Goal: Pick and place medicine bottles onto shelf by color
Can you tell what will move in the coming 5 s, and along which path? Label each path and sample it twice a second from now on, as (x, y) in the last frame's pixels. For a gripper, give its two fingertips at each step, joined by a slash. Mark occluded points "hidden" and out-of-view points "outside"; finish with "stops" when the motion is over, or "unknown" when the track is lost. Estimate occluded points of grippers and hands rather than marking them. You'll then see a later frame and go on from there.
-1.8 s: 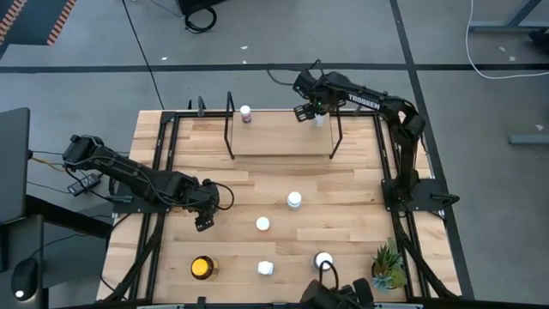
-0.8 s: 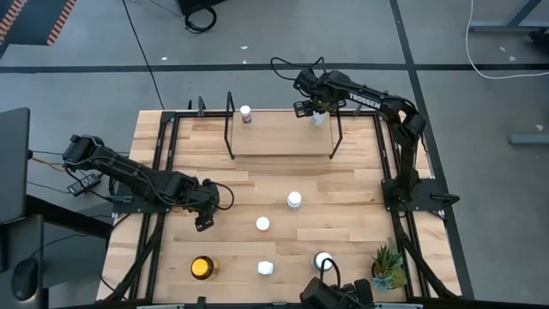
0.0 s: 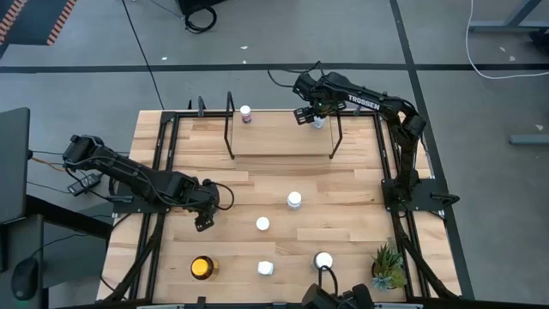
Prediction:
robot's right gripper: (311, 120)/(322, 117) (310, 123)/(321, 119) (309, 126)/(320, 122) (298, 146)/(308, 139) (294, 178)/(303, 170) (299, 193)/(310, 185) (303, 204)/(313, 195) (310, 196)/(318, 183) (303, 190)/(307, 175) stops

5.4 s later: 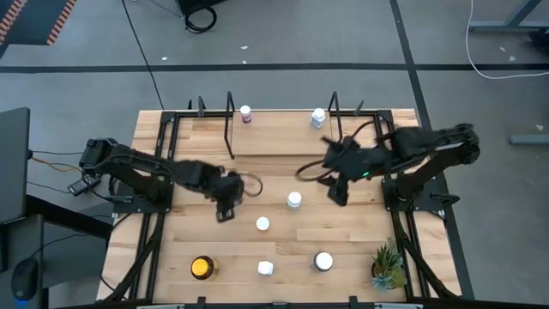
jar with blue lid: hidden hidden (261, 149) hidden (244, 137) (243, 137) (243, 136) hidden hidden hidden hidden
robot's left gripper: (231, 192)/(233, 202) (247, 160)/(251, 171) (250, 147)/(253, 156) (242, 133)/(244, 142) (243, 133)/(243, 143) (241, 132)/(241, 144) (241, 130)/(241, 143) (242, 130)/(242, 144) (243, 129)/(243, 143) (247, 130)/(247, 148) (271, 160)/(271, 180)
robot's right gripper: (319, 181)/(323, 168) (351, 165)/(355, 151) (352, 158)/(356, 143) (351, 146)/(357, 132) (351, 142)/(358, 129) (351, 142)/(358, 129) (350, 143)/(358, 130) (350, 145)/(358, 132) (350, 146)/(357, 133) (350, 147)/(357, 134) (353, 156)/(359, 144)

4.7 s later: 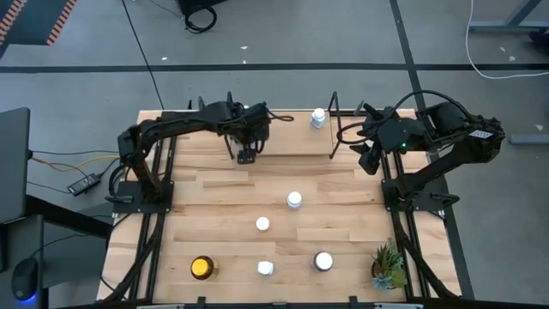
white bottle with white cap: (294, 201) (294, 201) (294, 201) (294, 201) (295, 200) (296, 198) (295, 195) hidden hidden hidden (268, 116)
robot's left gripper: (254, 135)/(255, 154) (284, 175)/(284, 196) (296, 191)/(297, 211) (296, 189)/(296, 208) (295, 189)/(295, 208) (295, 189)/(297, 206) (295, 187)/(296, 198) (287, 145)/(288, 156) (272, 113)/(276, 123) (268, 110)/(275, 118) (266, 108)/(273, 115)
robot's right gripper: (350, 148)/(357, 136) (356, 165)/(361, 152) (361, 179)/(364, 165) (361, 180)/(365, 166) (359, 174)/(363, 160) (360, 175)/(364, 161) (360, 176)/(363, 161) (357, 167)/(362, 153) (355, 146)/(363, 132) (355, 128)/(365, 116) (354, 127)/(365, 115)

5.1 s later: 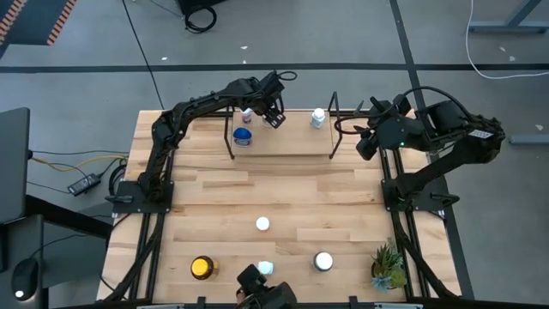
robot's left gripper: (265, 108)/(273, 115) (265, 109)/(274, 116) (262, 108)/(273, 117) (262, 109)/(272, 119) (277, 135)/(283, 149) (276, 178)/(280, 195) (266, 202)/(267, 221) (268, 211)/(266, 228) (259, 214)/(257, 230) (261, 217)/(258, 233) (264, 217)/(262, 233)
robot's right gripper: (354, 127)/(365, 115) (354, 128)/(365, 116) (355, 127)/(365, 115) (354, 129)/(364, 117) (349, 146)/(355, 132) (347, 171)/(350, 157) (343, 191)/(346, 176) (350, 200)/(352, 184) (355, 210)/(357, 194) stops

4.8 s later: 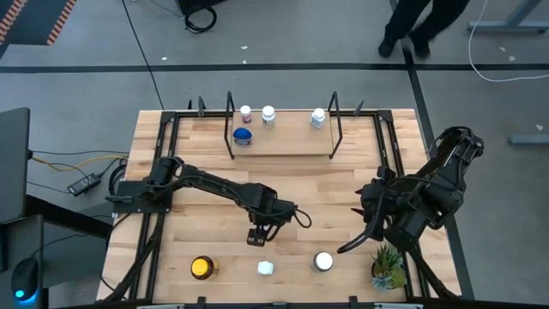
robot's left gripper: (263, 218)/(260, 234) (265, 215)/(264, 229) (262, 212)/(262, 224) (271, 163)/(272, 174) (268, 132)/(273, 141) (267, 132)/(273, 141) (266, 129)/(271, 138) (268, 131)/(273, 140) (267, 130)/(273, 141) (268, 121)/(274, 133) (268, 131)/(273, 143)
robot's right gripper: (353, 209)/(357, 193) (353, 209)/(357, 193) (353, 208)/(357, 193) (353, 208)/(356, 193) (342, 188)/(350, 174) (337, 178)/(345, 166) (337, 180)/(345, 167) (337, 180)/(345, 167) (337, 180)/(345, 167) (337, 177)/(344, 164) (328, 207)/(331, 193)

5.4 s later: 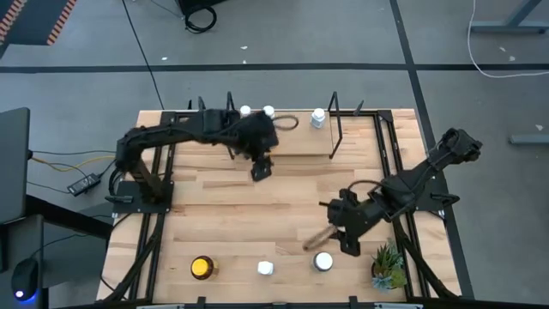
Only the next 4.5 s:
dark bottle with white cap: (323, 262) (323, 262) hidden (323, 259) (317, 247) hidden (297, 146) (298, 142) (297, 134) (297, 124)
robot's left gripper: (269, 153)/(273, 166) (243, 188)/(245, 201) (234, 199)/(235, 213) (237, 197)/(239, 210) (235, 203)/(237, 215) (236, 198)/(240, 209) (237, 194)/(241, 204) (246, 190)/(250, 200) (244, 198)/(247, 209) (250, 189)/(253, 198)
robot's right gripper: (330, 237)/(330, 223) (321, 269)/(319, 248) (322, 274)/(325, 253) (325, 268)/(328, 249) (313, 245)/(318, 231) (294, 184)/(300, 171) (296, 151)/(302, 139) (296, 149)/(303, 138) (296, 141)/(303, 131) (294, 130)/(302, 119)

